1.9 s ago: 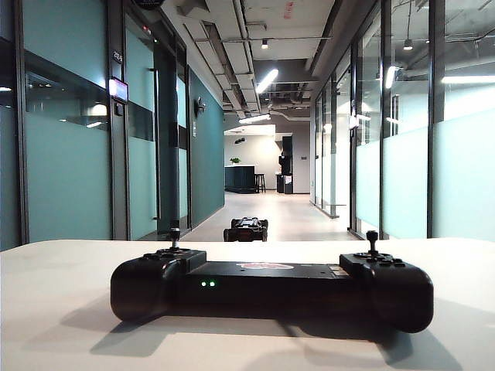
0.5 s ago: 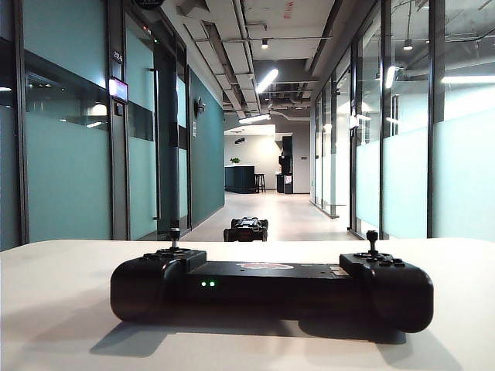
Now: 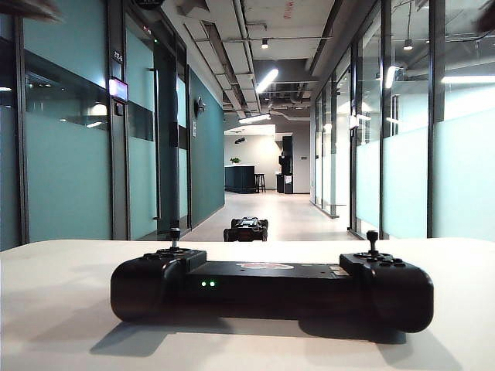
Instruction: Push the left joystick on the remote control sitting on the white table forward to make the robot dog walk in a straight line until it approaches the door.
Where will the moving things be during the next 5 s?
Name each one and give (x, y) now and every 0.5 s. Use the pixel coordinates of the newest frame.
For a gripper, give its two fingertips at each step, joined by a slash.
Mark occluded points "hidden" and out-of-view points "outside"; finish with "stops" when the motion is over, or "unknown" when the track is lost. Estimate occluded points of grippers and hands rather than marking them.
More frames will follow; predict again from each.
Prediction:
black remote control: (272, 289) (272, 289) (272, 289) (272, 289) (272, 289) (273, 289) (273, 286) (273, 283) (280, 285) stops
robot's left gripper: (60, 19)/(60, 19) (101, 54)/(101, 54) (103, 53)/(103, 53) (106, 51)/(106, 51) (106, 50)/(106, 50) (108, 49)/(108, 49) (108, 49)/(108, 49) (114, 55)/(114, 55) (146, 148)/(146, 148) (162, 192)/(162, 192) (180, 241)/(180, 241)
robot's right gripper: (493, 20)/(493, 20) (410, 100)/(410, 100) (360, 186)/(443, 206) (359, 250)/(446, 264) (349, 294)/(434, 304) (354, 310)/(425, 315) (361, 315)/(416, 318) (362, 313)/(413, 317) (365, 312)/(415, 316) (370, 311)/(421, 314) (370, 311)/(421, 314)

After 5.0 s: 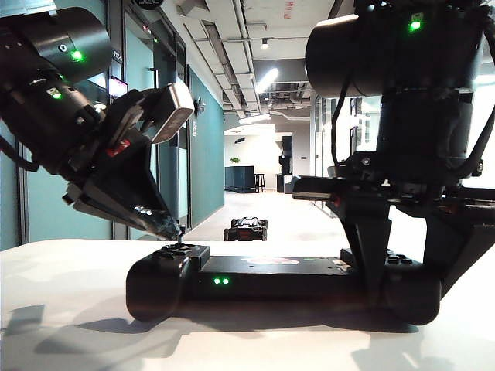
robot dog: (246, 231) (246, 231) (247, 230) (252, 227) (257, 223) (262, 217) (266, 211) (268, 208) stops
robot's left gripper: (180, 241)/(180, 241) (193, 245)/(193, 245) (195, 242)/(195, 242) (195, 241)/(195, 241) (195, 241)/(195, 241) (195, 241)/(195, 241) (195, 241)/(195, 241) (191, 189)/(191, 189) outside outside outside
robot's right gripper: (370, 311)/(421, 314) (370, 311)/(421, 314) (371, 311)/(421, 314) (371, 311)/(421, 314) (371, 311)/(421, 314) (371, 311)/(421, 314) (371, 311)/(421, 314) (372, 311)/(422, 314) (370, 311)/(424, 314) (356, 302)/(431, 304) (396, 113)/(396, 113)

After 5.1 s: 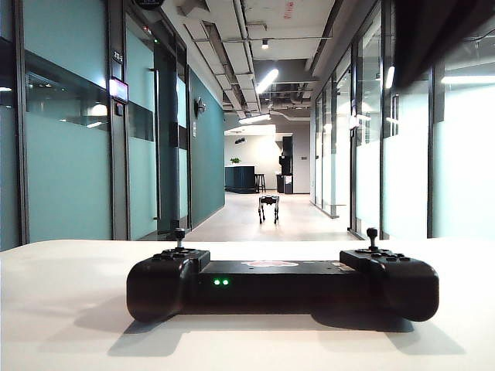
robot's right gripper: (405, 87)/(405, 87) outside outside outside outside outside outside outside outside outside outside

